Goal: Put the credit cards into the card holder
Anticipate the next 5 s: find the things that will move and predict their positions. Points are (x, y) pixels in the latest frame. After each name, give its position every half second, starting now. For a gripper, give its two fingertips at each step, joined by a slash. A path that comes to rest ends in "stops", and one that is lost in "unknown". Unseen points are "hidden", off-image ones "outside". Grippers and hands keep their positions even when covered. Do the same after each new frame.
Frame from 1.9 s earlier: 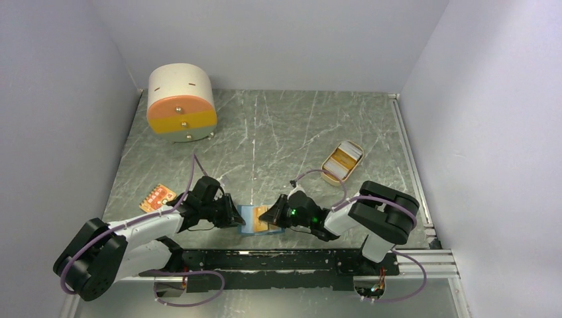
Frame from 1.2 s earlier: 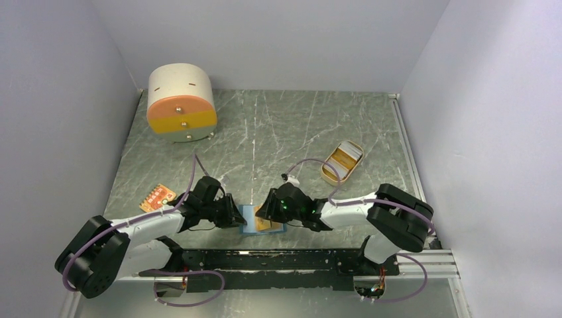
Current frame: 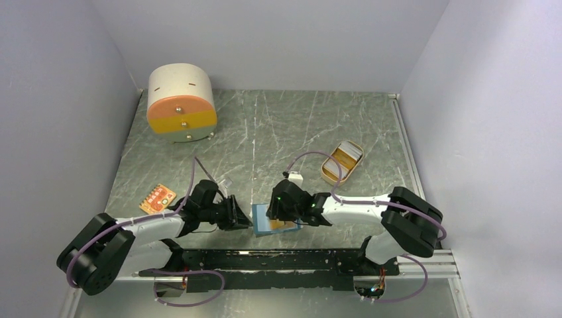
gold credit card: (278, 218) (283, 217) (285, 217) (286, 216) (287, 216) (288, 216) (287, 217) (278, 218) (273, 219) (270, 218) (259, 217)
robot's left gripper: (248, 226)/(252, 224) (255, 222)/(257, 221) (260, 220)/(261, 219) (261, 220)/(263, 219) (262, 219)/(263, 218) (263, 220)/(263, 220) (263, 220)/(263, 220) (263, 219)/(263, 219) (262, 217)/(263, 216) (260, 214)/(261, 214) (246, 216)/(246, 216)
robot's right gripper: (268, 214)/(278, 214) (269, 214)/(281, 214) (270, 214)/(283, 214) (271, 214)/(284, 214) (271, 214)/(284, 214) (274, 212)/(290, 212) (279, 212)/(295, 212) (269, 215)/(282, 215) (267, 216)/(279, 216) (278, 205)/(294, 206) (288, 207)/(301, 209)

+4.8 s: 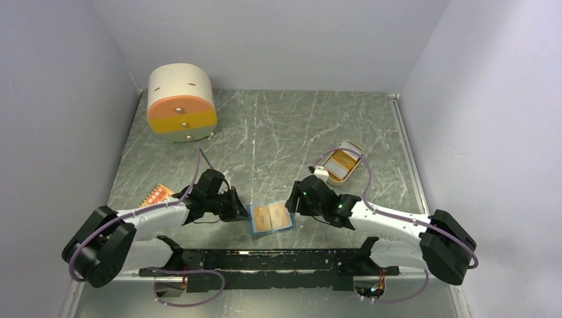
blue card holder: (271, 217) (264, 212) (269, 211) (269, 209) (269, 211) (269, 212) (256, 214) (252, 215) stops
robot's left gripper: (250, 217)/(250, 217) (242, 211)/(244, 210) (255, 205)/(258, 203) (262, 202)/(265, 201) (263, 207)/(265, 206) (249, 199)/(254, 196) (239, 212)/(243, 211) stops
robot's right gripper: (287, 204)/(300, 206) (284, 212)/(294, 213) (273, 214)/(283, 214) (274, 208)/(285, 209) (282, 204)/(292, 200) (274, 203)/(281, 199) (254, 212)/(261, 210) (257, 209)/(263, 199) (267, 222)/(269, 211) (263, 220)/(265, 212) (261, 214)/(261, 213)

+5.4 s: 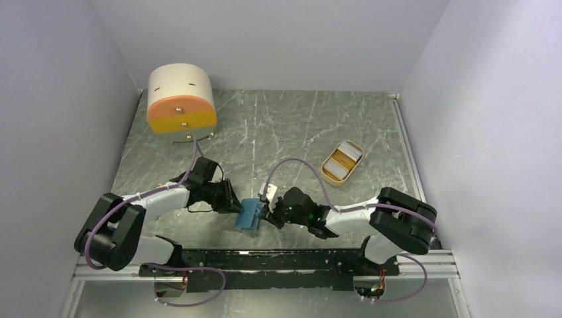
robot's left gripper: (240, 210)/(243, 209) (241, 211)/(244, 209) (243, 211)/(245, 209) (244, 217)/(247, 215) (248, 220)/(250, 219) (250, 220)/(252, 218) stops
robot's right gripper: (259, 216)/(260, 215) (257, 216)/(258, 214) (252, 223)/(268, 207) (258, 213)/(278, 212) (269, 221)/(274, 222) (264, 217)/(272, 218) (275, 218)/(276, 218) (277, 217)/(277, 217) (265, 219)/(265, 219) stops

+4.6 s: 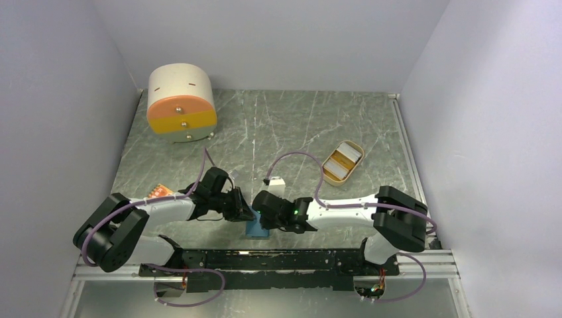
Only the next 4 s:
robot's left gripper: (254, 219)/(256, 218) (253, 219)/(255, 218) (246, 209)/(248, 208) (245, 217)/(247, 215) (248, 216)/(250, 215) (250, 215)/(251, 214) (239, 196)/(248, 191) (203, 155)/(223, 155) (203, 175)/(222, 171)
robot's right gripper: (261, 220)/(262, 220) (261, 219)/(261, 219) (260, 218)/(260, 218) (259, 217)/(259, 217) (259, 218)/(260, 218) (254, 217)/(260, 215) (252, 199)/(272, 194) (263, 172)/(291, 172) (275, 169)/(301, 170)

